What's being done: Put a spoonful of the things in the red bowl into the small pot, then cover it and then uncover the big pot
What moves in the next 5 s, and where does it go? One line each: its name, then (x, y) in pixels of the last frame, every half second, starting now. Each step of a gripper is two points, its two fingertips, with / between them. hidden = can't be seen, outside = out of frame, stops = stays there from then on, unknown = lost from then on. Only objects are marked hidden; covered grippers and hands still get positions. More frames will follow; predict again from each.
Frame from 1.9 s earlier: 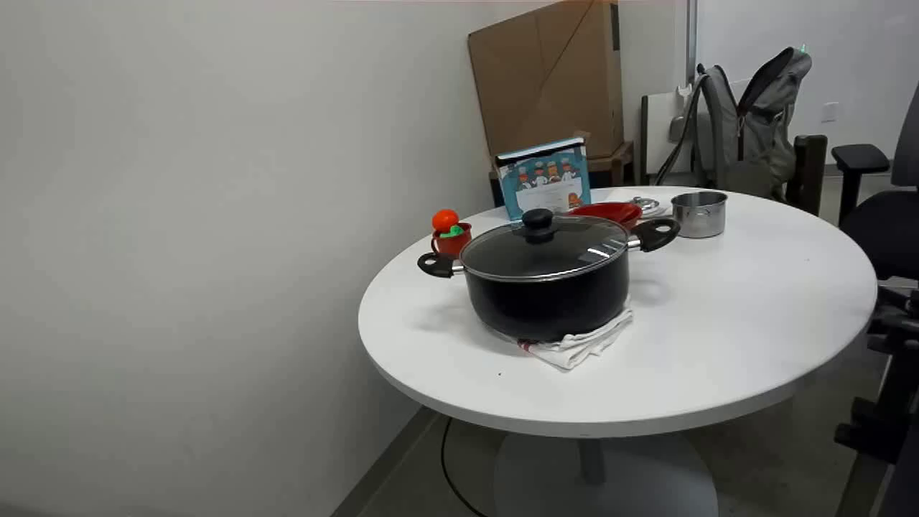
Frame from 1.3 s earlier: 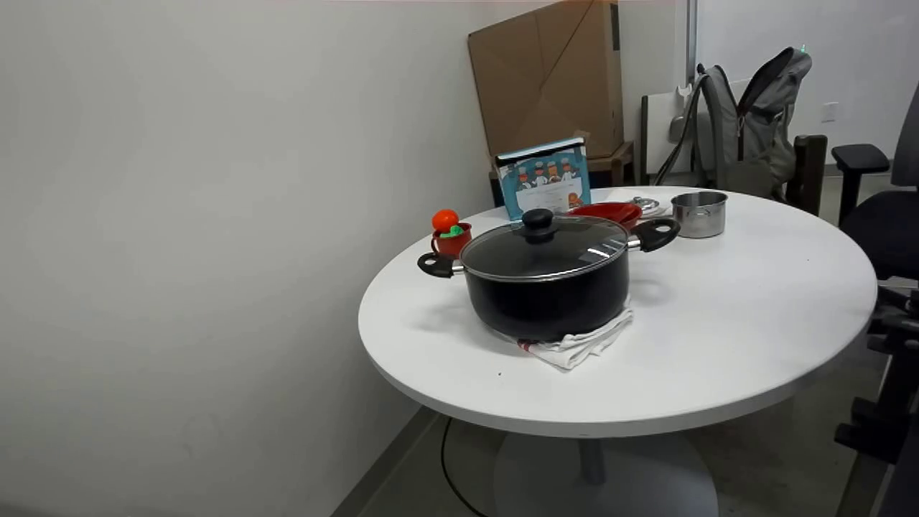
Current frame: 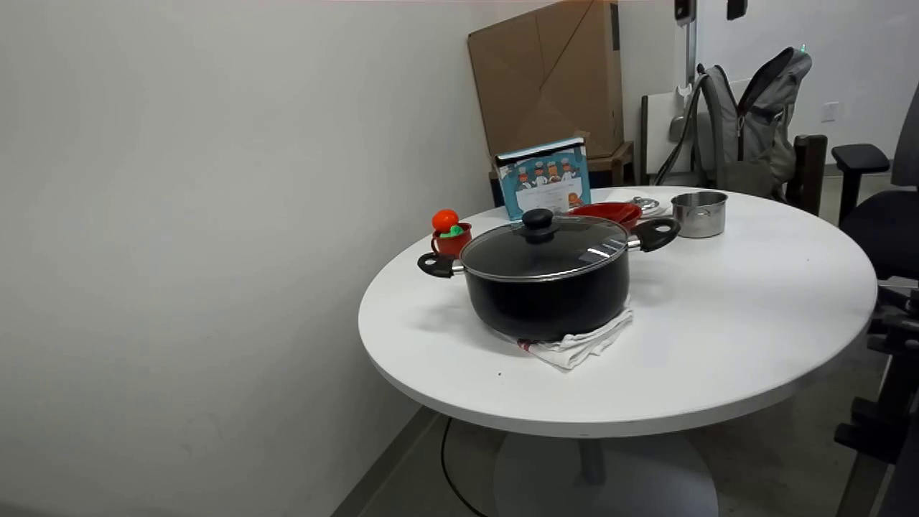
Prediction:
gripper: (736, 19)/(689, 26) (696, 101)/(654, 112) (658, 142)/(618, 152) (632, 174)/(592, 183) (629, 200)/(590, 210) (635, 213)/(594, 222) (636, 214)/(598, 221) (622, 220)/(609, 222) (621, 221)/(612, 222) (624, 219)/(615, 220) (635, 222)/(627, 225)

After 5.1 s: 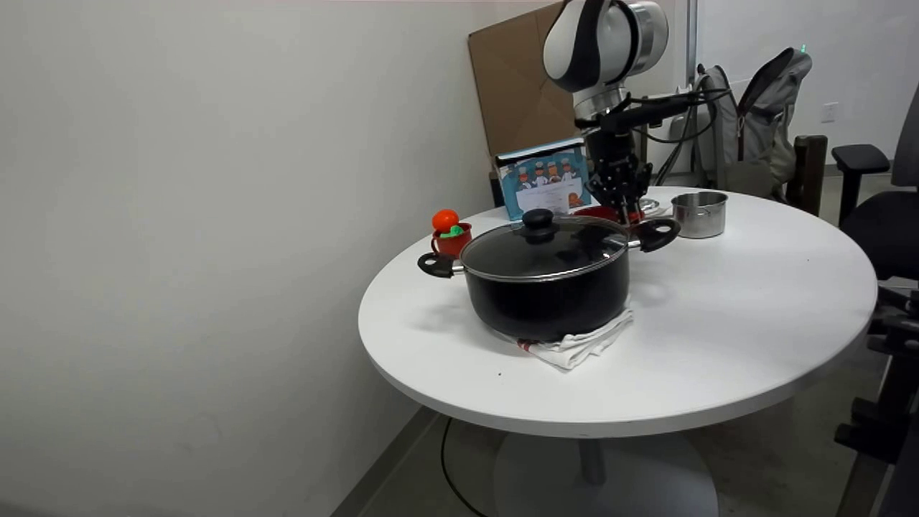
red-handled metal spoon: (609, 224) (609, 228) (612, 220) (627, 206) (639, 190) (674, 169) (703, 151) (716, 152) (720, 163) (724, 173) (724, 182)
gripper: (636, 224)/(628, 227) (633, 225)/(626, 229) (640, 209)/(633, 214) (659, 198)/(652, 203) (669, 180)/(662, 186) (705, 159)/(697, 165) (745, 140)/(736, 145) (754, 140)/(745, 146) (755, 152)/(746, 157) (760, 160)/(750, 165) (758, 167)/(748, 172)

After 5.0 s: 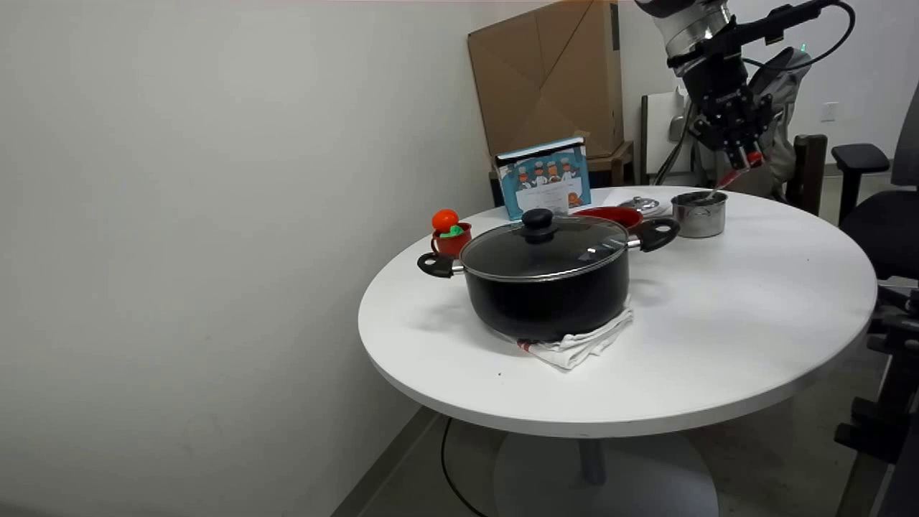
red-handled metal spoon: (724, 182) (712, 182) (709, 180) (707, 171) (679, 156) (647, 165) (631, 184) (629, 203) (625, 214) (616, 221) (617, 227)
gripper: (758, 167)/(748, 172) (742, 164)/(732, 168) (743, 157)/(732, 159) (741, 145)/(730, 145) (715, 134)/(704, 134) (677, 133)/(670, 134) (663, 166)/(657, 168) (663, 187)/(657, 191) (661, 204)/(656, 208) (650, 209)/(644, 213) (655, 217)/(642, 227)

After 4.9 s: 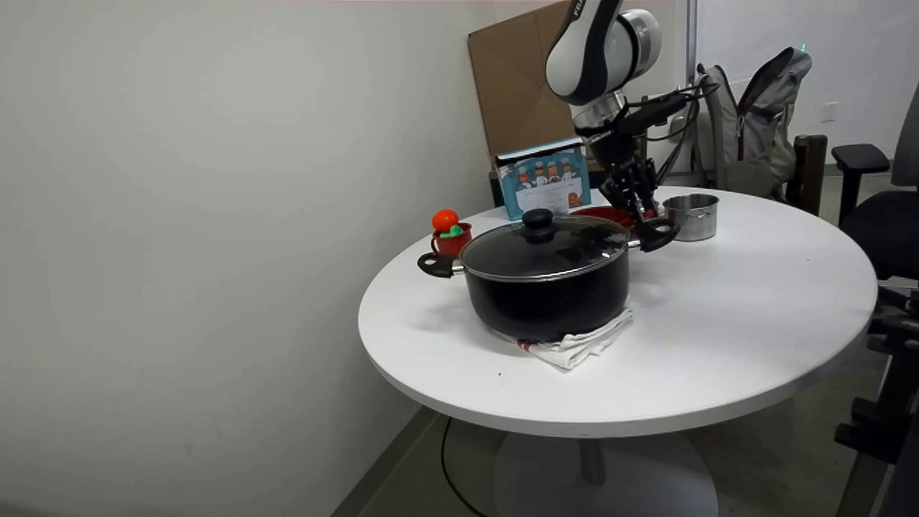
small steel lid: (640, 207) (640, 207) (640, 207) (640, 207) (640, 207) (640, 207) (640, 207) (639, 207) (633, 206) (626, 203) (626, 193)
gripper: (654, 217)/(643, 226) (653, 190)/(627, 208) (666, 117)/(634, 134) (674, 110)/(641, 127) (668, 142)/(633, 155) (657, 156)/(621, 166) (646, 184)/(611, 194) (641, 194)/(607, 203) (633, 200)/(615, 205) (624, 198)/(617, 200) (621, 188)/(614, 190)

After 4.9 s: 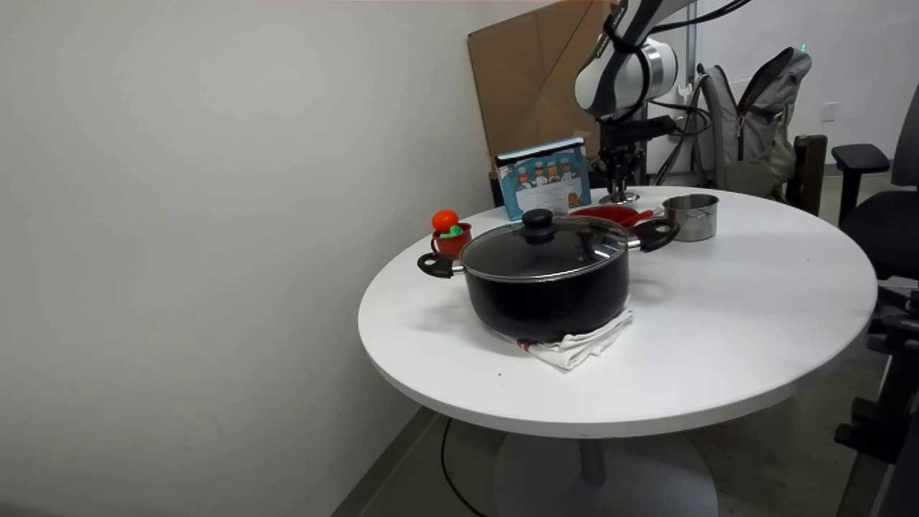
small steel lid: (622, 198) (637, 179) (665, 157) (703, 171) (712, 178) (704, 170) (697, 179) (693, 189) (691, 195) stops
gripper: (620, 192)/(613, 194) (633, 174)/(626, 176) (665, 151)/(658, 154) (700, 162)/(692, 166) (709, 169)/(701, 173) (701, 159)/(693, 163) (694, 169)/(686, 173) (689, 180)/(681, 184) (688, 187)/(681, 190) stops

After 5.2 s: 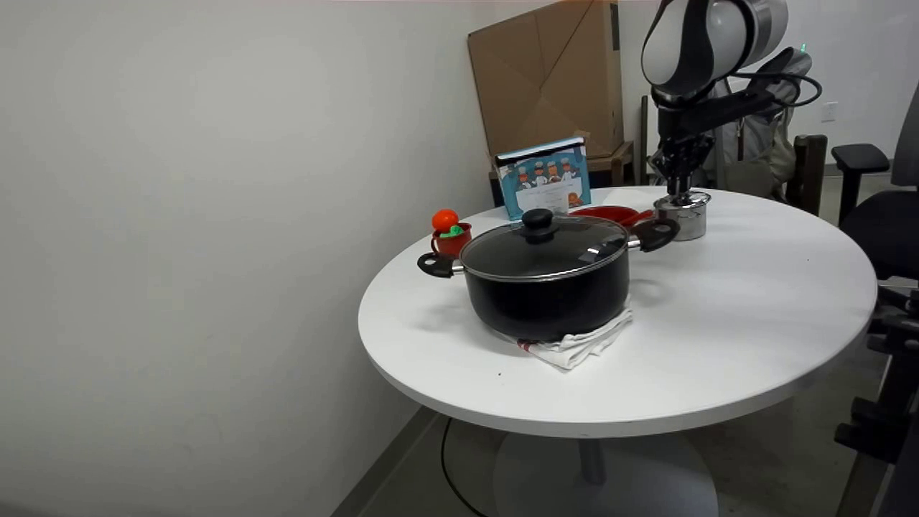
gripper: (681, 193)/(673, 196) (675, 194)/(668, 196) (677, 194)/(662, 198) (693, 187)/(658, 196) (702, 149)/(664, 159) (716, 110)/(680, 121) (725, 101)/(701, 114) (663, 83)/(650, 95) (619, 137)/(600, 155) (568, 193)/(542, 213) (534, 218)/(506, 238)

